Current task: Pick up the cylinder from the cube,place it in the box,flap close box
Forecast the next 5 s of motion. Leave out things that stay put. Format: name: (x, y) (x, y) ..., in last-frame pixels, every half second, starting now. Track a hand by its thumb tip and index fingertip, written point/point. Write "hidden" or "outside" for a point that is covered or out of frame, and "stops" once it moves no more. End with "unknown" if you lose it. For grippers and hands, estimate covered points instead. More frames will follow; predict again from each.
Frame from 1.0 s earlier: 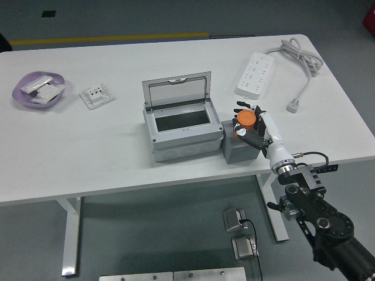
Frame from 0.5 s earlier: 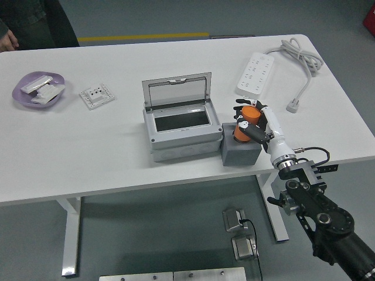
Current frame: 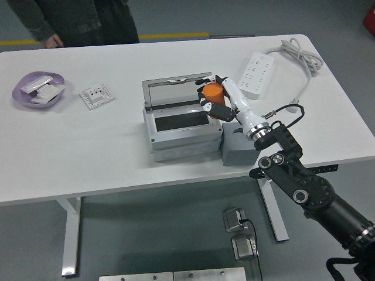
orange cylinder: (215, 101) (182, 101) (180, 108) (179, 109) (187, 116) (185, 124) (176, 127) stops
transparent hinged box lid: (177, 91) (177, 91) (177, 91) (177, 91) (177, 91) (177, 91) (177, 91) (177, 91) (178, 94) (178, 100) (179, 107)
white and black robot hand: (202, 99)/(196, 83) (169, 109)/(159, 94) (167, 116)/(156, 102) (167, 118)/(156, 105) (170, 122)/(158, 95) (163, 119)/(156, 87) (166, 93)/(162, 60) (185, 81)/(185, 50) (176, 102)/(172, 72) (176, 116)/(168, 85) (178, 123)/(169, 92)
human hand on the left: outside (67, 36)/(60, 41) (105, 22)/(104, 26) (106, 36)/(98, 40) (104, 34)/(97, 38) (104, 34)/(97, 38) (104, 35)/(97, 39) (104, 34)/(97, 39) (104, 33)/(97, 37) (102, 29)/(96, 33) (97, 22)/(95, 26)
human hand on the right: (63, 46)/(56, 51) (162, 54)/(168, 63) (172, 82)/(177, 92) (171, 76)/(177, 93) (171, 74)/(177, 93) (171, 74)/(177, 95) (171, 74)/(177, 98) (171, 74)/(177, 98) (171, 73)/(177, 98) (171, 74)/(177, 98) (137, 68)/(144, 86)

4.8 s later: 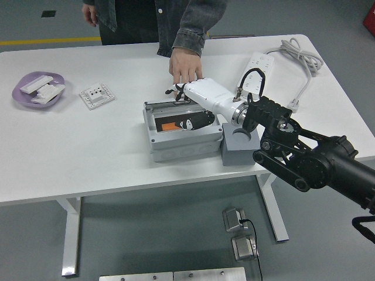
transparent hinged box lid: (179, 104) (180, 112) (181, 115) stops
white and black robot hand: (175, 124)/(166, 93) (182, 123)/(175, 91) (207, 102)/(210, 67) (268, 90)/(282, 61) (322, 86)/(340, 66) (345, 85)/(364, 67) (346, 86)/(363, 71) (348, 86)/(363, 72) (351, 85)/(366, 72) (350, 87)/(365, 74) (349, 88)/(364, 76)
human hand on the right: (171, 74)/(176, 97) (87, 59)/(95, 69) outside outside outside outside outside outside outside outside outside

